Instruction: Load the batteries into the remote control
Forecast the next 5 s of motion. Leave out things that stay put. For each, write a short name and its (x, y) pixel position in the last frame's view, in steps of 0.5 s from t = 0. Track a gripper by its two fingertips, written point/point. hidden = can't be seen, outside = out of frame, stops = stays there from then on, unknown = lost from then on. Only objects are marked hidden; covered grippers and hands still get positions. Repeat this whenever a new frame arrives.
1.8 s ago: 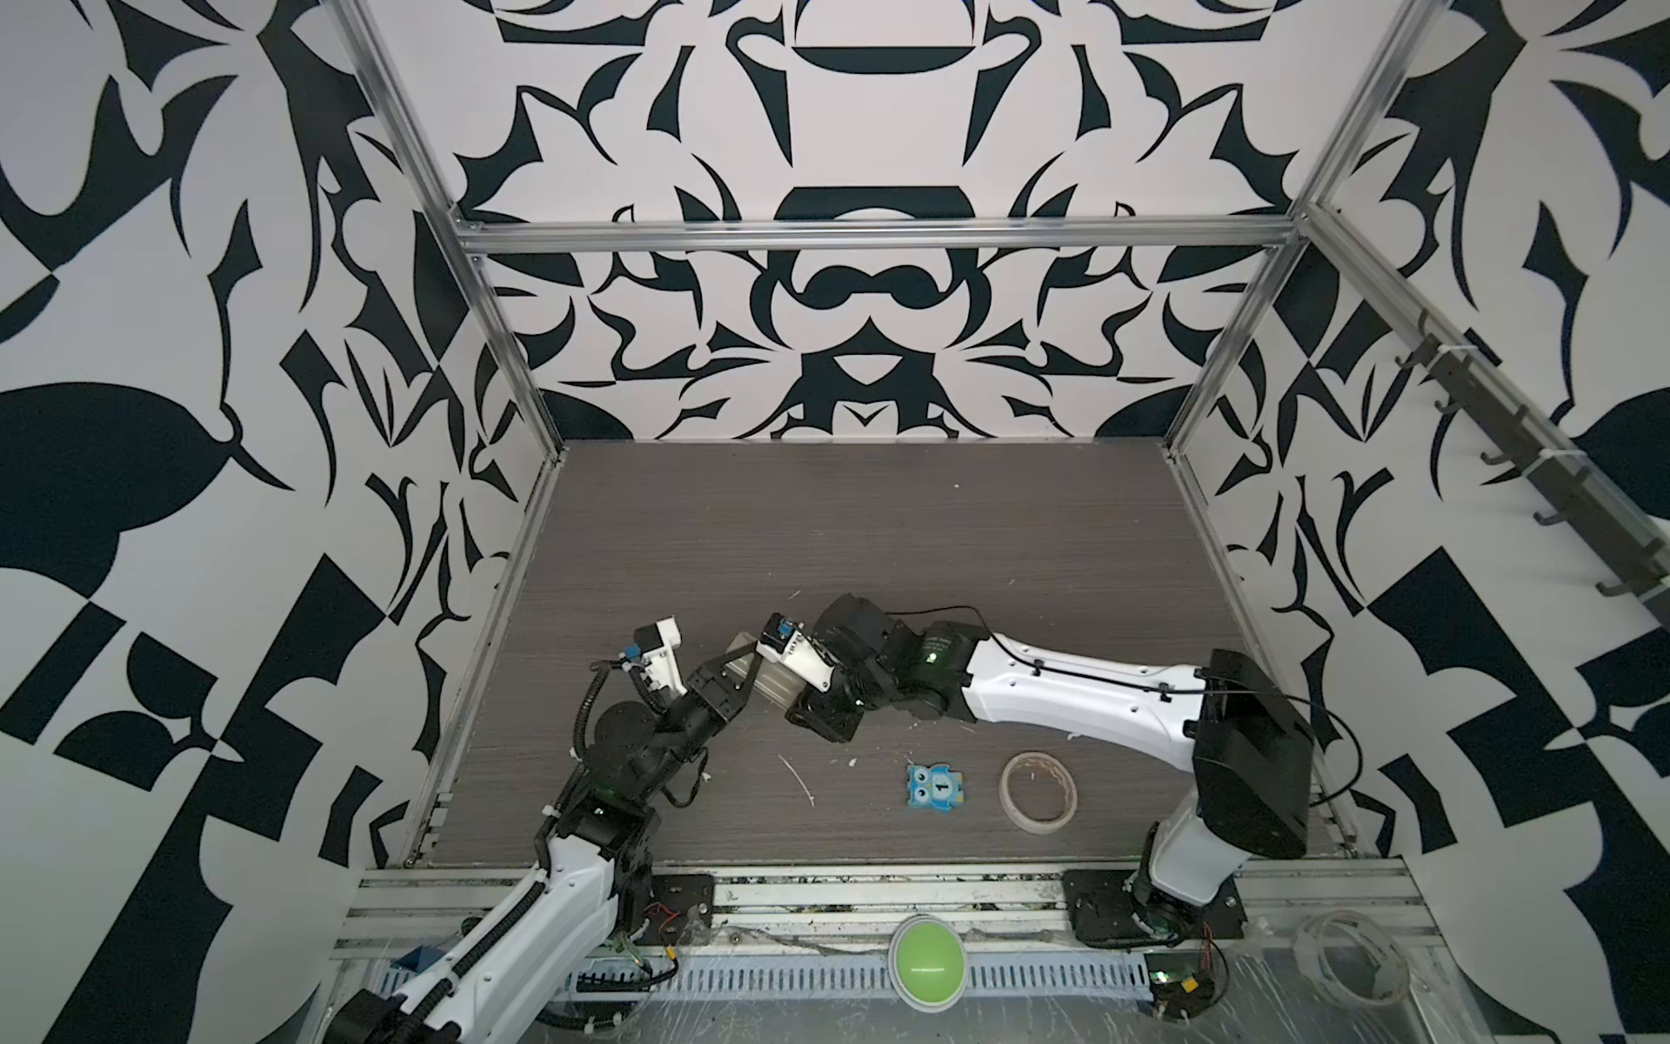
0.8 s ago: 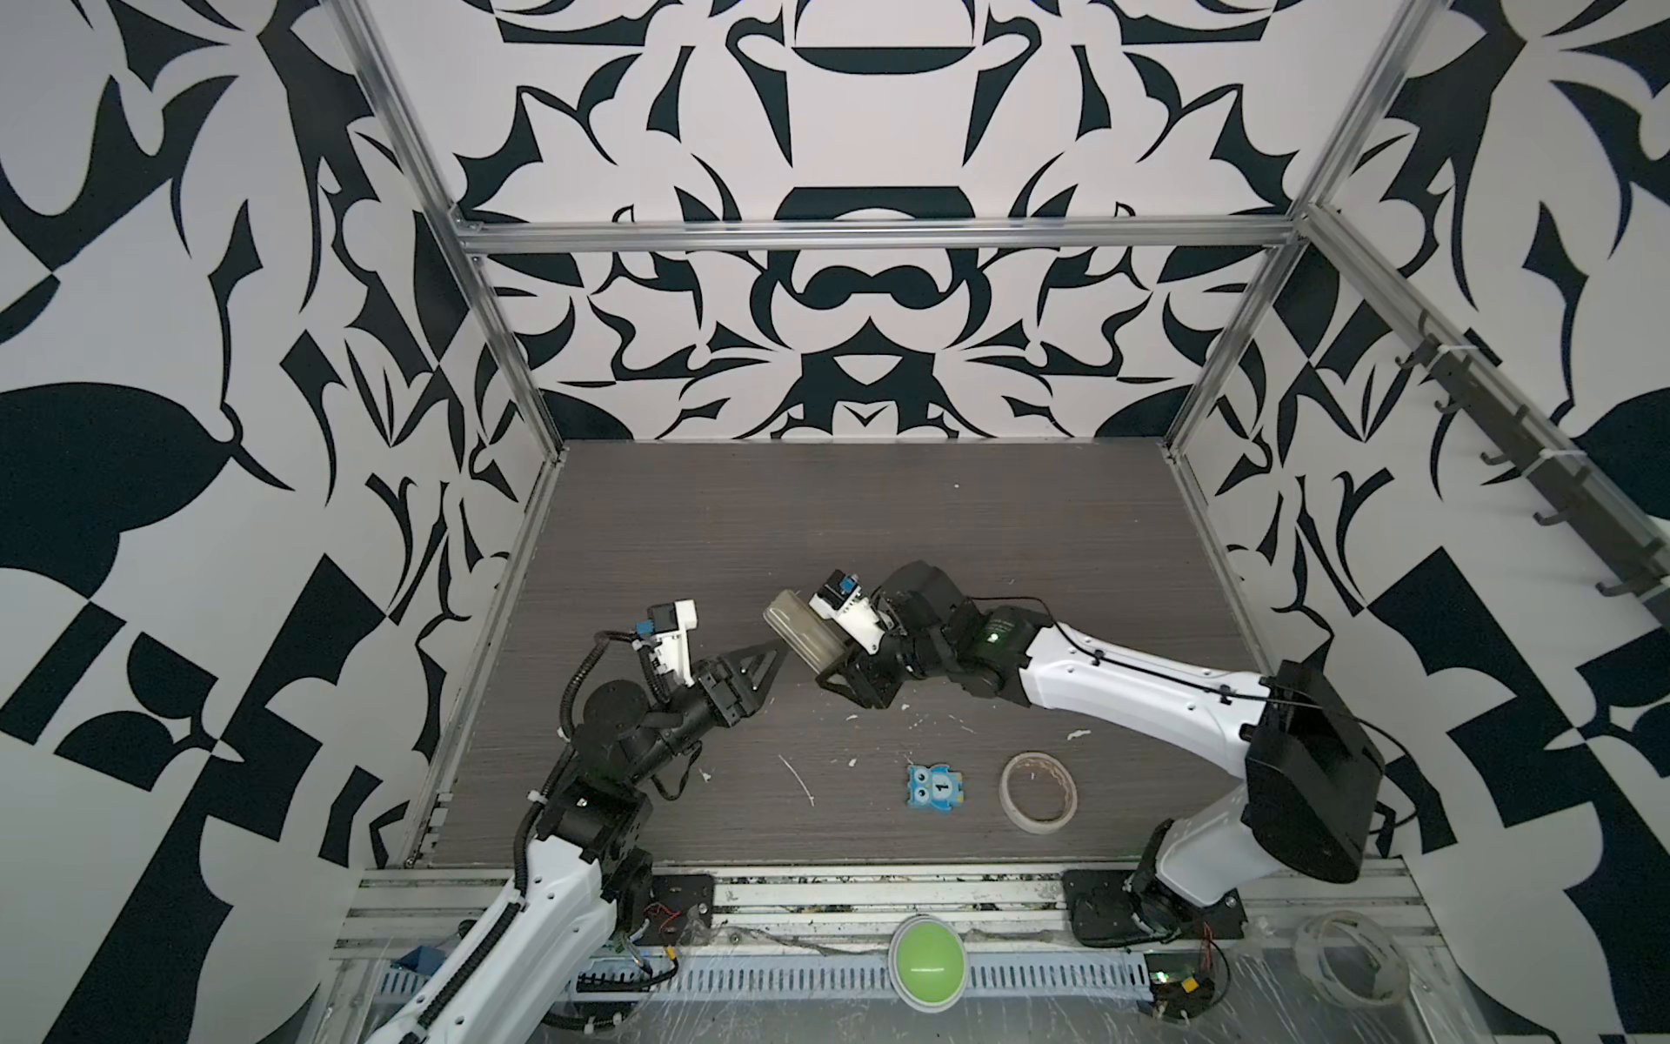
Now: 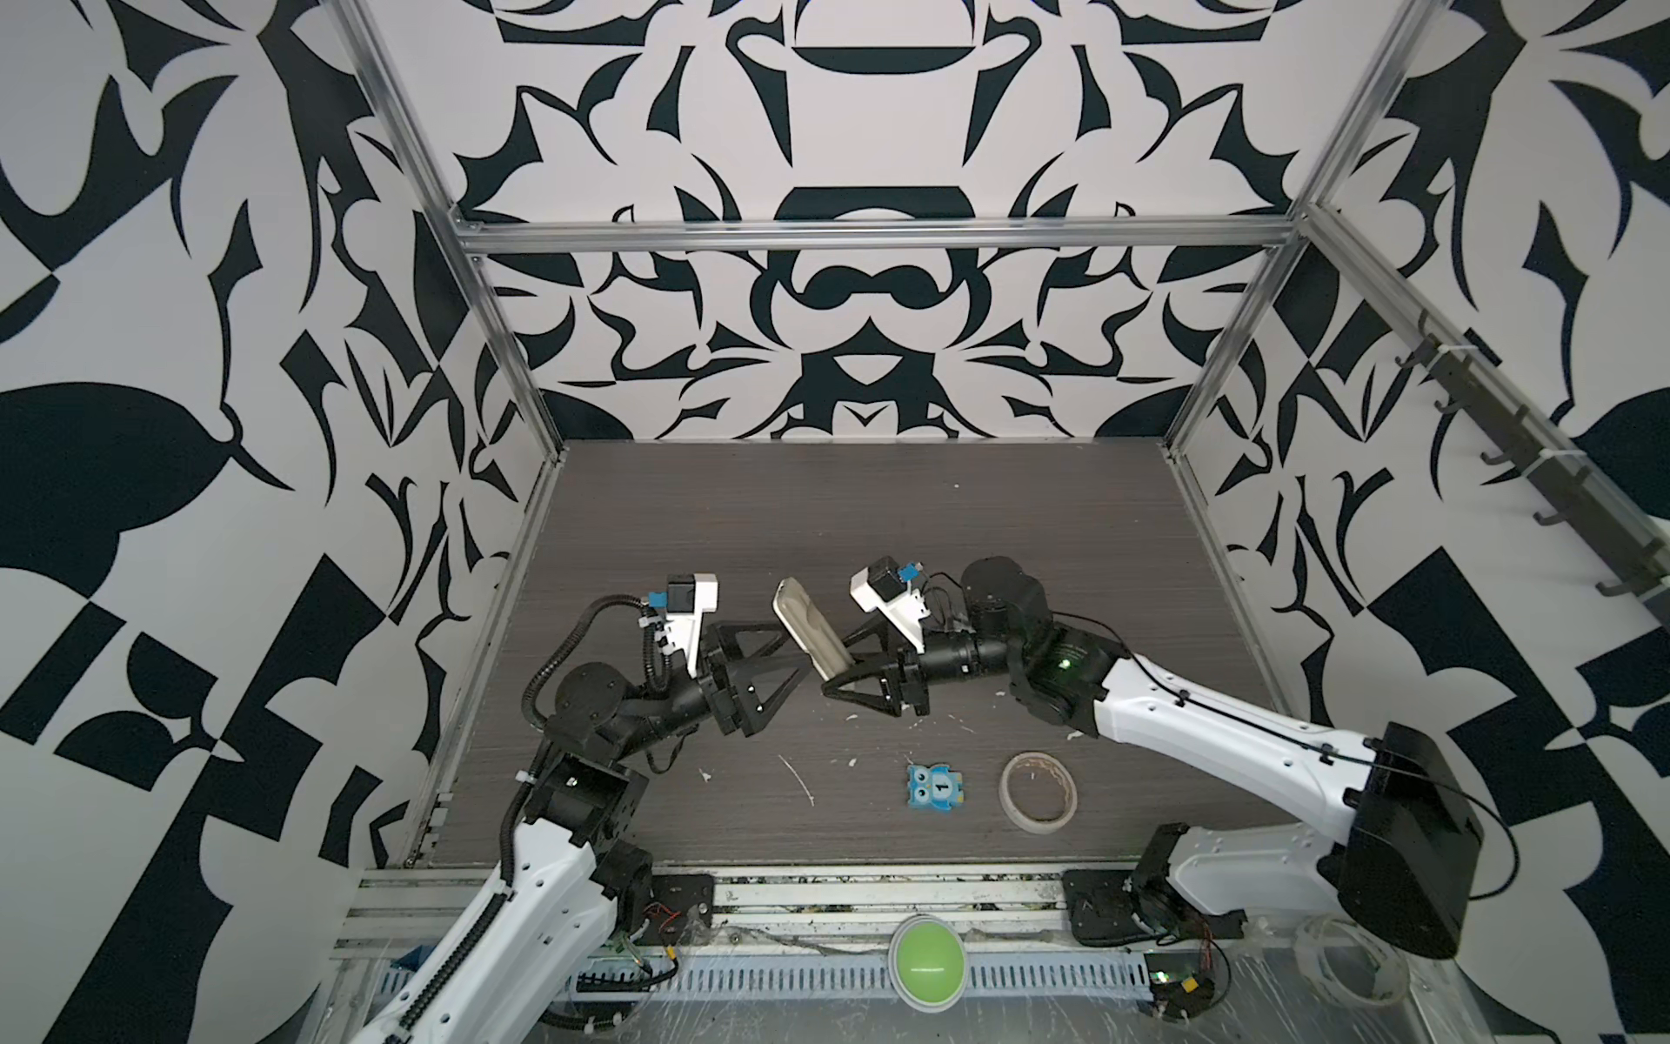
white remote control: (811, 632) (810, 633) (809, 634) (807, 632) (806, 632) (792, 617) (770, 621) (788, 650) (802, 658) (816, 665) (825, 668)
robot's left gripper: (793, 628)/(812, 661) (806, 621)/(817, 656) (819, 625)/(826, 657) (819, 625)/(825, 650) (817, 625)/(825, 646) (788, 609)/(808, 619) (763, 619)/(793, 615) (773, 647)/(807, 642) (795, 668)/(829, 666) (803, 672)/(837, 669) (809, 667)/(842, 665)
robot's right gripper: (825, 686)/(829, 656) (825, 691)/(822, 659) (822, 692)/(819, 661) (820, 693)/(815, 664) (820, 701)/(814, 655) (832, 684)/(853, 632) (860, 677)/(897, 628) stops

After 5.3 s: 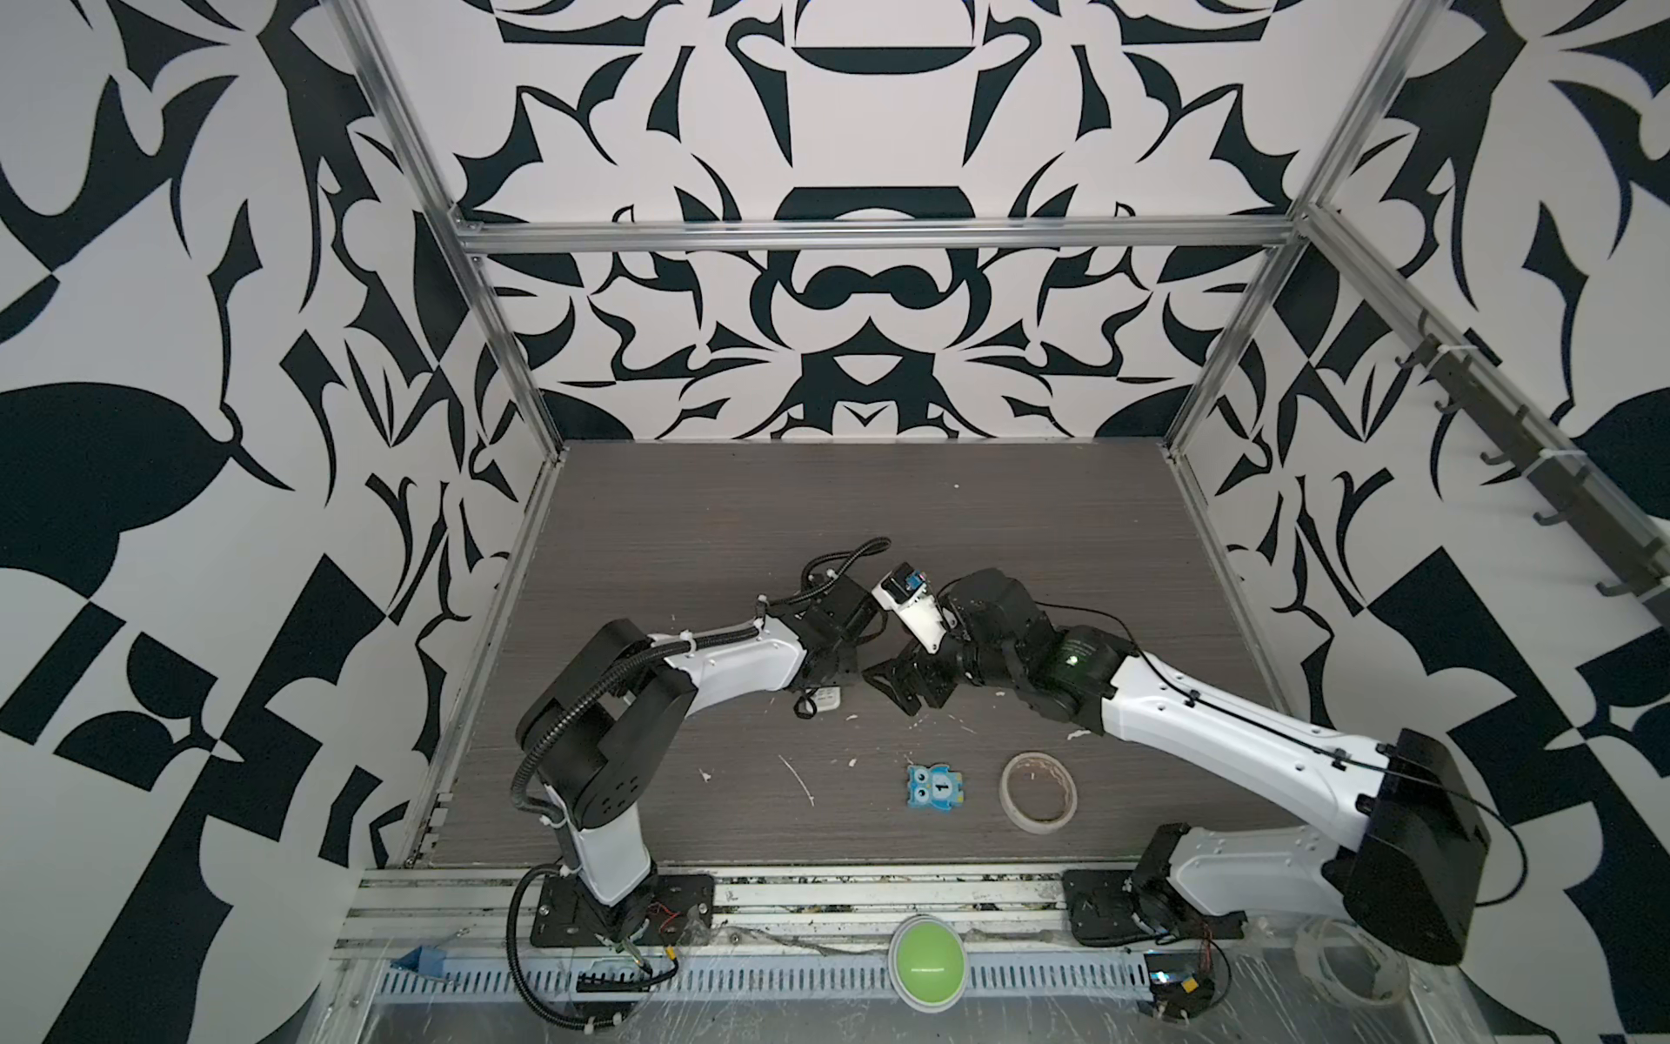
robot's left gripper: (808, 667)/(842, 664) (800, 668)/(848, 663) (785, 650)/(851, 645) (669, 643)/(739, 624) (600, 647)/(670, 616) (591, 614)/(660, 596) (584, 605)/(651, 585) stops
robot's right gripper: (865, 675)/(902, 629) (868, 673)/(906, 627) (886, 660)/(928, 616) (961, 629)/(1025, 598) (1018, 626)/(1091, 614) (1047, 616)/(1121, 610) (1037, 614)/(1105, 606) (1055, 602)/(1123, 602) stops

